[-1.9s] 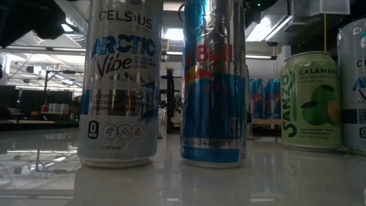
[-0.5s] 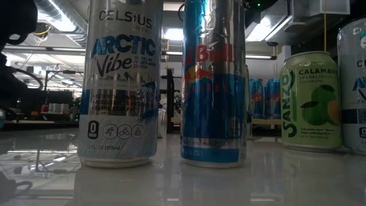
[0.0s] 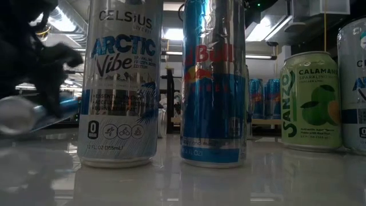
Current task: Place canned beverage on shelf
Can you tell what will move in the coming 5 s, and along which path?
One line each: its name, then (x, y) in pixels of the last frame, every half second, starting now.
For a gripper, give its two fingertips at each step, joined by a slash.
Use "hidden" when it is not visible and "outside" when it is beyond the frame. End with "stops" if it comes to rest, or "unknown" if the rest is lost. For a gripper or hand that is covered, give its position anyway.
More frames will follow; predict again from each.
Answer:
blue and silver Red Bull can: (39, 113) (104, 69) hidden hidden hidden hidden hidden hidden hidden hidden hidden
white Celsius can: (136, 122) (136, 122) (136, 122) (131, 122) (119, 122) (102, 121) (86, 121) (71, 121) (52, 121) (41, 121) (41, 121)
left gripper: (58, 118)/(31, 109) (109, 80)/(94, 69) (140, 57)/(123, 51) (144, 63)/(127, 58) (160, 69)/(144, 64) (184, 74)/(170, 70) (201, 77)/(187, 74) (206, 77)/(190, 74) (207, 77)/(191, 74) stops
right gripper: (209, 37)/(239, 37) (209, 37)/(239, 37) (209, 37)/(239, 37) (209, 37)/(239, 37) (209, 35)/(239, 35) (209, 31)/(239, 31) (209, 29)/(239, 29) stops

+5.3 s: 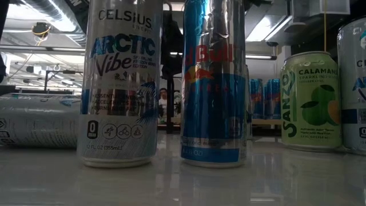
right gripper: (209, 26)/(239, 26) (209, 26)/(239, 26) (208, 31)/(238, 31) (205, 46)/(234, 46) (203, 56)/(231, 56) (202, 60)/(229, 60) (201, 64)/(227, 64) (200, 66)/(226, 66) (200, 65)/(226, 65) (200, 63)/(226, 63) (203, 46)/(232, 46)

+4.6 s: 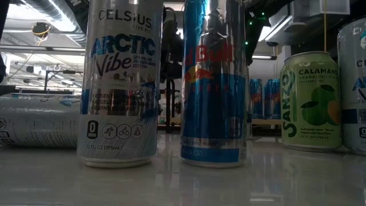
left gripper: (212, 77)/(194, 74) (215, 77)/(191, 74) (216, 76)/(189, 73) (185, 63)/(156, 61) (155, 51)/(124, 48) (143, 40)/(112, 37) outside outside outside outside outside
right gripper: (200, 63)/(226, 63) (203, 42)/(232, 42) (206, 23)/(236, 23) (206, 22)/(236, 22) (206, 20)/(236, 20) (206, 21)/(236, 21) (206, 27)/(237, 27) (208, 41)/(240, 41) (213, 57)/(242, 57) (218, 69)/(243, 69) (220, 72)/(242, 73)

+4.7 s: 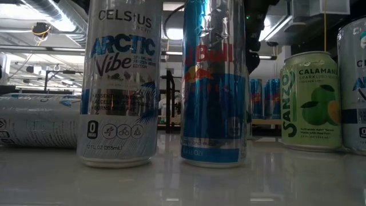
white Celsius can: (236, 102) hidden hidden hidden hidden (268, 48) (285, 57) (284, 68) (281, 74) (283, 83) (291, 97)
right gripper: (220, 74)/(244, 74) (219, 71)/(241, 72) (218, 68)/(238, 70) (224, 57)/(241, 62) (240, 37)/(253, 44) (259, 21)/(270, 31) (277, 34)/(285, 43) (277, 44)/(283, 53) (273, 49)/(279, 58) (276, 58)/(283, 66) (284, 70)/(295, 76)

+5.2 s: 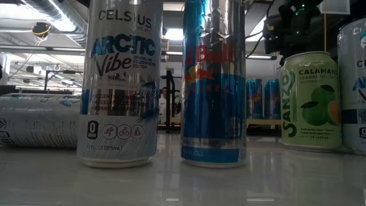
right gripper: (286, 73)/(297, 78) (283, 73)/(295, 78) (283, 73)/(296, 78) (283, 73)/(296, 78) (283, 73)/(296, 78) (283, 73)/(296, 78) (283, 73)/(296, 78) (283, 73)/(296, 78) (283, 73)/(297, 78) (283, 73)/(300, 77) (283, 71)/(309, 74)

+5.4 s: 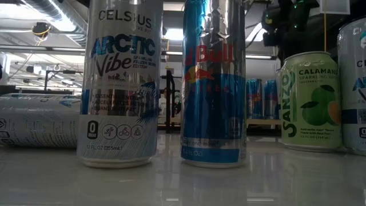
white Celsius can: (363, 86) (363, 86) (363, 86) (363, 86) (363, 86) (363, 86) (363, 86) (363, 86) (362, 86) (358, 80) (350, 48)
right gripper: (283, 68)/(312, 70) (272, 54)/(292, 51) (265, 35)/(279, 29) (257, 10)/(273, 13) outside outside (341, 27)/(365, 22) (343, 30)/(365, 27) (343, 33)/(365, 30) (341, 34)/(365, 31) outside

